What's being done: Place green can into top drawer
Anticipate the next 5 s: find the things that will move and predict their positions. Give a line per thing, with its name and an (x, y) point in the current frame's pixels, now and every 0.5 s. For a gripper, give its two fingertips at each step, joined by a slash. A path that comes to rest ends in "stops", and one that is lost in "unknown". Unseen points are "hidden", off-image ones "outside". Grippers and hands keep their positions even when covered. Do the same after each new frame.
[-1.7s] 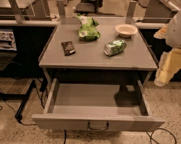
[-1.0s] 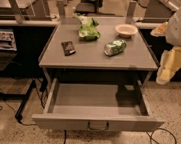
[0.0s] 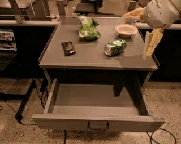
robot gripper with yellow fingers: (122, 18)/(146, 58) (120, 18)/(141, 57) (121, 18)/(139, 55) (123, 18)/(138, 52) (121, 18)/(135, 50) (116, 19)/(129, 50) (111, 20)/(123, 49) (110, 22)/(119, 50) (106, 23)/(116, 51) (103, 27)/(113, 54) (103, 30)/(110, 53)

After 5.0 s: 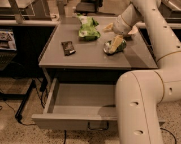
green can: (115, 46) (114, 45) (114, 44) (114, 44) (115, 42) (120, 44) (127, 48) (132, 57) (129, 63) (124, 68) (118, 77)
robot gripper with yellow fingers: (103, 30)/(110, 53) (104, 35)/(107, 49) (103, 37)/(106, 48) (103, 37)/(106, 48) (104, 34)/(107, 45) (109, 34)/(113, 47) (116, 36)/(120, 50) (121, 42)/(124, 58) (119, 49)/(122, 64) (115, 53)/(117, 68) (111, 63)/(111, 77)

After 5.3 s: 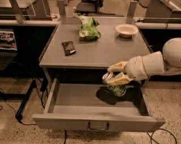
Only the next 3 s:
green can: (114, 84) (116, 90) (115, 94) (114, 97) (113, 98) (111, 98) (110, 97)
robot gripper with yellow fingers: (108, 69)/(108, 82) (111, 75)/(109, 87) (111, 80)/(108, 91) (110, 83)/(108, 94) (110, 84)/(108, 96) (110, 83)/(108, 97) (111, 82)/(108, 98)

